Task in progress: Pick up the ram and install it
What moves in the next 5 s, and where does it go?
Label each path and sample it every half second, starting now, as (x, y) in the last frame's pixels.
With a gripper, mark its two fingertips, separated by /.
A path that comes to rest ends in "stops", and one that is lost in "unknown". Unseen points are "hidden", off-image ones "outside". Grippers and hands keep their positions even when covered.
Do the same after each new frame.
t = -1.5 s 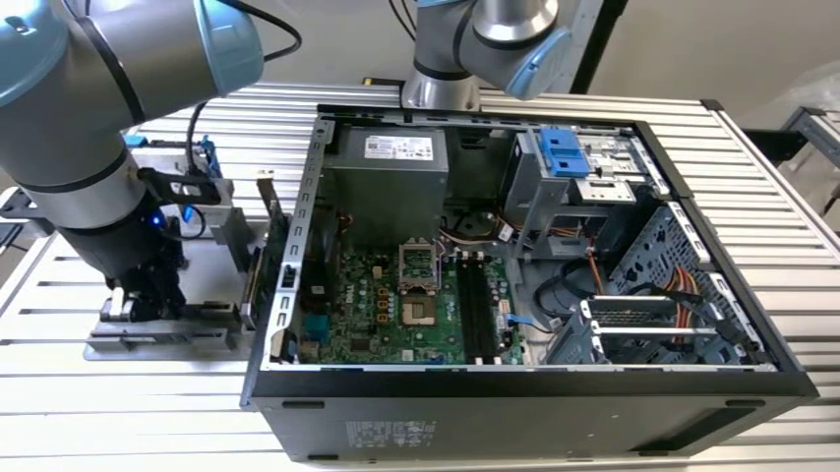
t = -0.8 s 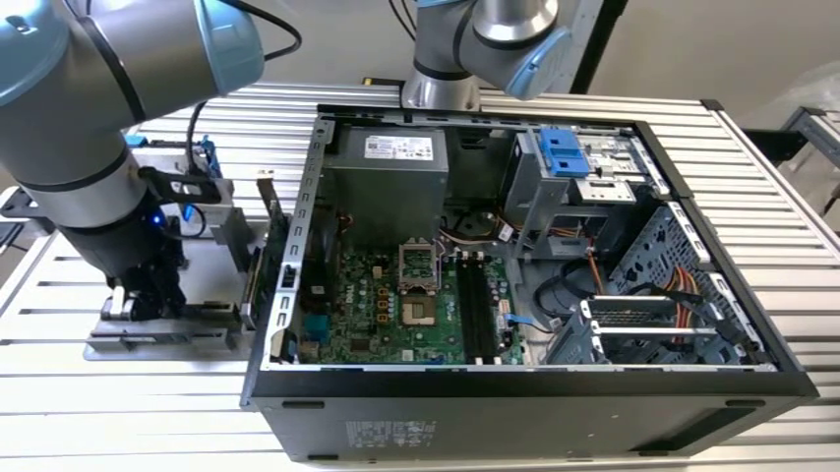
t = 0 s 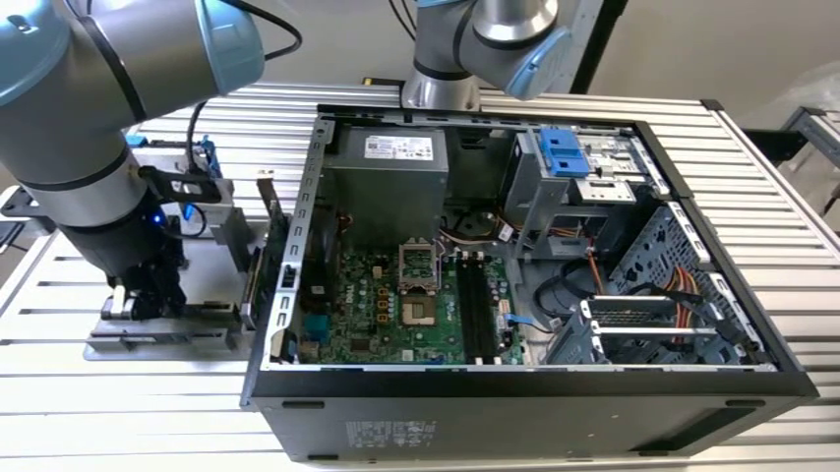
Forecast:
gripper: (181, 273)/(155, 338) (172, 310)/(172, 310) (172, 310)/(172, 310) (172, 309)/(172, 309) (171, 308)/(171, 308) (170, 306)/(170, 306) stops

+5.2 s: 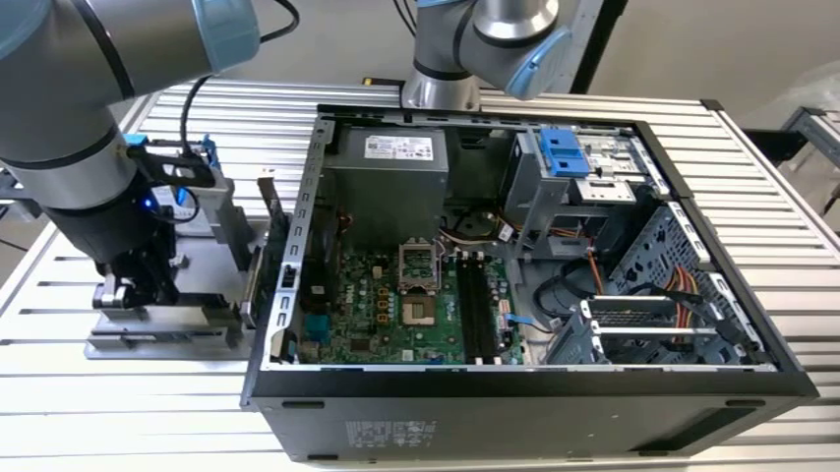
gripper: (166, 300)/(166, 300) (166, 300)/(166, 300) (166, 300)/(166, 300) (165, 298)/(165, 298) (164, 296)/(164, 296) (163, 295)/(163, 295) (162, 293)/(162, 293) (160, 291)/(160, 291) stops

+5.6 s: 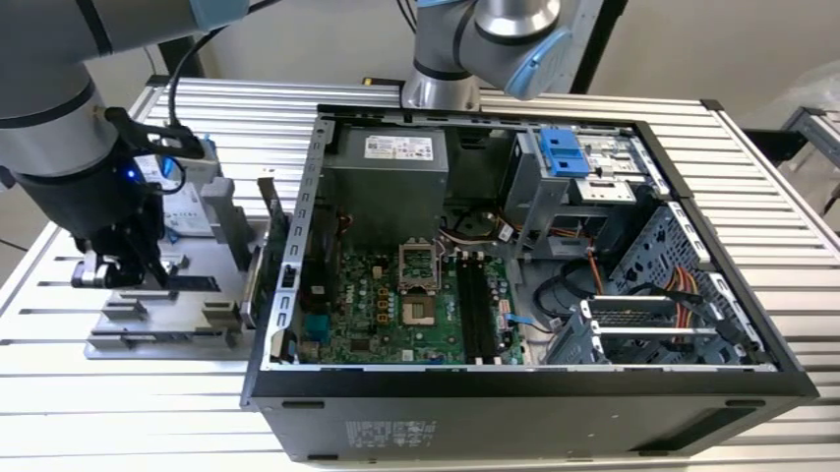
RAM stick: (154, 283) (152, 280) (151, 278) (149, 276) (148, 273) (147, 271) (146, 268) (144, 265) (142, 263) (141, 260) (138, 257)
gripper: (155, 284)/(155, 284) (154, 282)/(154, 282) (152, 279)/(152, 279) (150, 276)/(150, 276) (148, 274)/(148, 274) (146, 271)/(146, 271) (145, 268)/(145, 268) (143, 266)/(143, 266) (141, 263)/(141, 263) (139, 260)/(139, 260) (137, 257)/(137, 257)

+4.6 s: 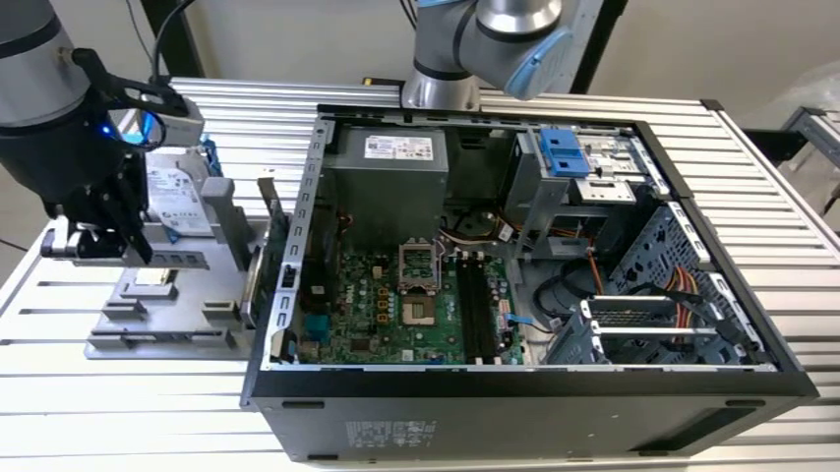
RAM stick: (140, 260) (138, 256) (135, 253) (132, 249) (129, 246) (127, 242) (124, 238) (122, 234) (119, 231) (115, 228) (112, 224)
gripper: (139, 260)/(139, 260) (137, 257)/(137, 257) (135, 254)/(135, 254) (133, 250)/(133, 250) (130, 246)/(130, 246) (127, 242)/(127, 242) (124, 238)/(124, 238) (122, 235)/(122, 235) (120, 231)/(120, 231) (118, 228)/(118, 228) (115, 224)/(115, 224)

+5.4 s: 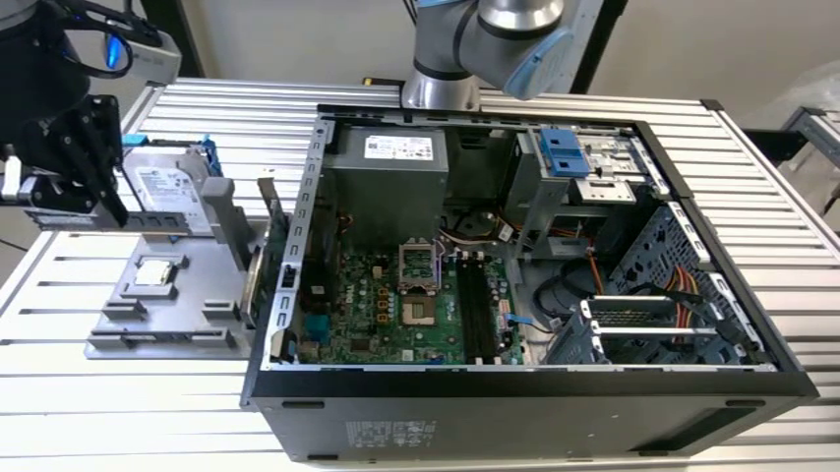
RAM stick: (109, 222) (106, 218) (104, 215) (101, 212) (100, 210) (100, 210) (102, 209) (106, 208) (111, 208) stops
gripper: (113, 221)/(113, 221) (111, 218)/(111, 218) (109, 214)/(109, 214) (107, 212)/(107, 212) (105, 209)/(105, 209) (105, 209)/(105, 209) (106, 209)/(106, 209) (113, 209)/(113, 209) (117, 209)/(117, 209) stops

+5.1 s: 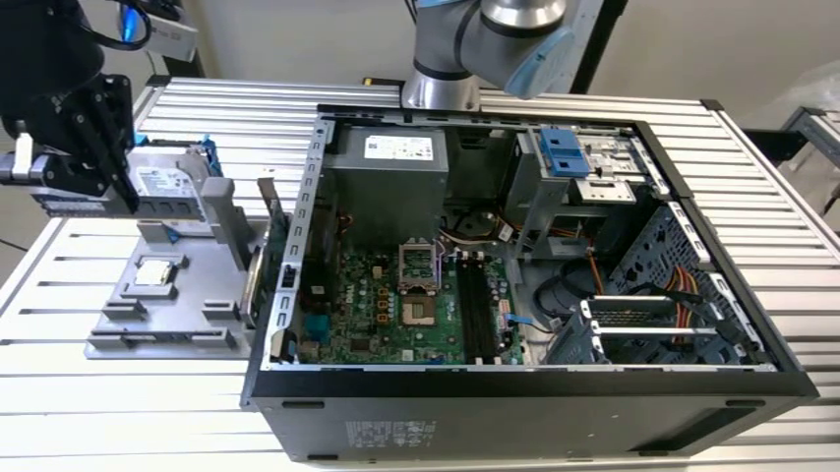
RAM stick: (117, 206) (120, 204) (124, 203) (129, 203) (137, 203) (145, 203) (153, 203) (162, 203) (169, 203) (179, 204) (188, 205)
gripper: (124, 207)/(124, 207) (126, 204)/(126, 204) (132, 203)/(132, 203) (138, 203)/(138, 203) (144, 203)/(144, 203) (151, 203)/(151, 203) (160, 203)/(160, 203) (169, 204)/(169, 204) (177, 204)/(177, 204) (183, 204)/(183, 204) (198, 204)/(198, 204)

